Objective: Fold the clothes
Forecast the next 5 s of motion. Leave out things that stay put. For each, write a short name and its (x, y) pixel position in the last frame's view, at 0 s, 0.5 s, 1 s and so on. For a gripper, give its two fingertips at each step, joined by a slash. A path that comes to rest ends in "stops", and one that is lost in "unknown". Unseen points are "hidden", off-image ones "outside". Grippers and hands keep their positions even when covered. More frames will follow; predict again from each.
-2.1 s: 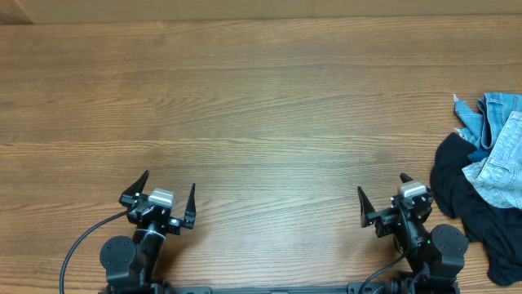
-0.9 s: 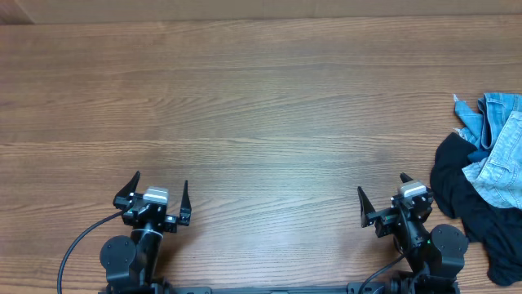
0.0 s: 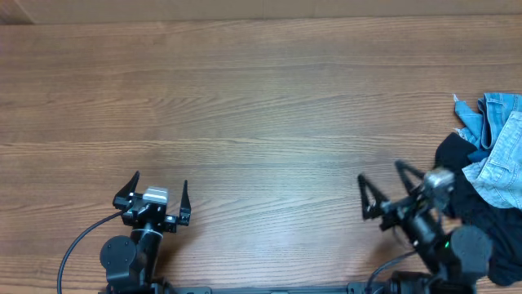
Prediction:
light blue denim shorts: (503, 165) (503, 165) (503, 165) (503, 165) (503, 163) (420, 131) (313, 88) (319, 91) (371, 106) (397, 102) (375, 82)
robot's right gripper: (361, 173)/(395, 161) (373, 107)/(407, 127) (500, 114)/outside (489, 138)/(506, 159) (499, 168)/(500, 169) (443, 5)/(443, 5) outside (359, 11)/(360, 11) (485, 25)/(485, 25) (436, 37)/(436, 37) outside

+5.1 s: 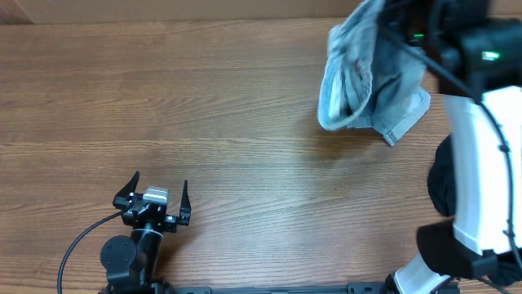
light blue denim shorts: (371, 78) (330, 98) (282, 112) (261, 116) stops
robot's left gripper: (140, 173)/(185, 181) (140, 173)/(185, 181) (140, 173)/(185, 181) (154, 172)/(196, 185) (161, 172)/(205, 193) (143, 109)/(186, 117) (134, 126)/(178, 125) (177, 148)/(225, 150) (189, 137)/(236, 135) (190, 132)/(237, 131) (190, 132)/(237, 130)
robot's right gripper: outside outside (176, 93)/(176, 93) (181, 89)/(220, 80) (343, 75)/(379, 94) (337, 130)/(372, 140) (350, 92)/(394, 95) (333, 136)/(363, 155) (343, 146)/(354, 154) (354, 140)/(354, 141) (333, 158)/(361, 173)

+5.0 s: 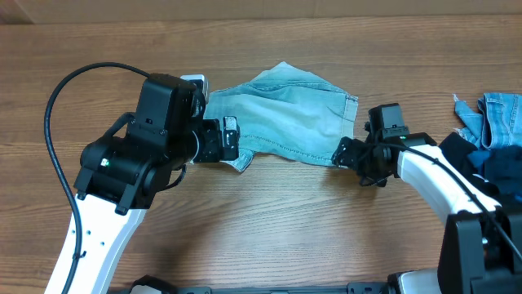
light blue denim shorts: (262, 118) (263, 118) (259, 109) (263, 96) (270, 89) (277, 90) (277, 90) (277, 90) (287, 98) (311, 118) (320, 127)
robot's left gripper: (190, 132)/(237, 130) (191, 130)/(238, 129) (191, 130)/(238, 129) (191, 130)/(238, 128) (193, 132)/(239, 131) (194, 107)/(240, 106) (193, 109)/(239, 107) (195, 114)/(240, 113) (196, 115)/(242, 114) (195, 118)/(241, 117) (220, 171)/(259, 173)
robot's right gripper: (333, 158)/(361, 173) (341, 165)/(341, 165) (352, 68)/(352, 68) (339, 21)/(339, 21) (370, 11)/(371, 11) (341, 50)/(372, 63) (299, 108)/(322, 121) (304, 113)/(316, 134) (325, 129)/(326, 129) (428, 127)/(428, 127) (427, 136)/(428, 136)

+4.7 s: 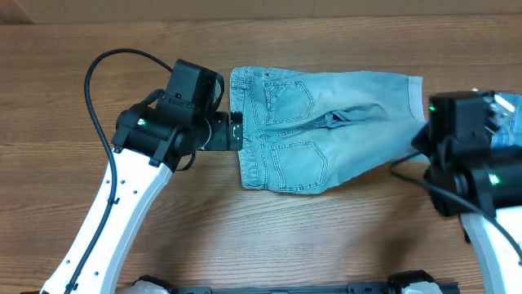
light blue denim shorts: (321, 127) (320, 127) (320, 127) (320, 127) (289, 137) (258, 145) (234, 150) stops
robot's left gripper: (192, 129)/(237, 129) (231, 185)/(266, 191) (241, 185)/(273, 194) (254, 187)/(255, 188) (195, 147)/(196, 147) (128, 139)/(128, 139) (120, 138)/(121, 138) stops
robot's right gripper: (447, 133)/(447, 134) (427, 135)/(427, 135) (427, 136)/(427, 136) (427, 135)/(427, 135) (426, 136)/(427, 136) (381, 123)/(381, 123) (344, 143)/(359, 145) (320, 146)/(346, 146) (324, 153)/(325, 153) (324, 144)/(324, 145) (317, 153)/(334, 154)

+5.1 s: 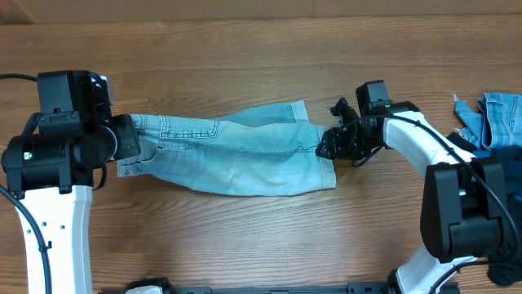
light blue denim shorts: (231, 149) (238, 107) (262, 78) (285, 47) (270, 77) (241, 111) (246, 95) (258, 99) (261, 100) (268, 102) (306, 112)
robot's left gripper: (121, 137)/(121, 137) (108, 114)/(109, 114) (135, 54)/(135, 54) outside (173, 28)/(174, 28) (89, 119)/(89, 119) (117, 19)/(151, 17) (114, 82)/(151, 79) (130, 104)/(162, 102) (133, 104)/(165, 101) (154, 93)/(180, 91)
robot's right gripper: (317, 153)/(331, 154) (348, 117)/(349, 117) (407, 75)/(408, 75) outside (439, 28)/(439, 28) (482, 90)/(482, 90) (382, 38)/(391, 42) (317, 135)/(342, 143) (277, 201)/(298, 196) (331, 179)/(332, 179) (403, 121)/(403, 122)

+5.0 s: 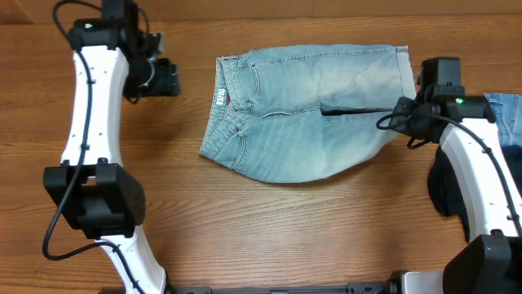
light blue denim shorts: (306, 112) (303, 112) (294, 109) (276, 103) (276, 103) (266, 110) (237, 132) stops
robot's left gripper: (154, 93)/(180, 91) (219, 79)/(241, 79) (224, 67)/(224, 67) (149, 61)/(163, 54) (190, 98)/(205, 94) (193, 164)/(194, 164) (163, 172)/(164, 172) (152, 168)/(163, 164) (152, 164)/(159, 162) (112, 197)/(137, 192) (136, 168)/(154, 162)
robot's right gripper: (403, 121)/(403, 122) (390, 114)/(390, 114) (390, 115)/(390, 115) (380, 103)/(420, 114) (360, 137)/(389, 149) (361, 150)/(387, 160) (322, 152)/(348, 156) (325, 200)/(352, 206) (319, 202)/(322, 203) (339, 170)/(356, 172) (295, 212)/(312, 191)

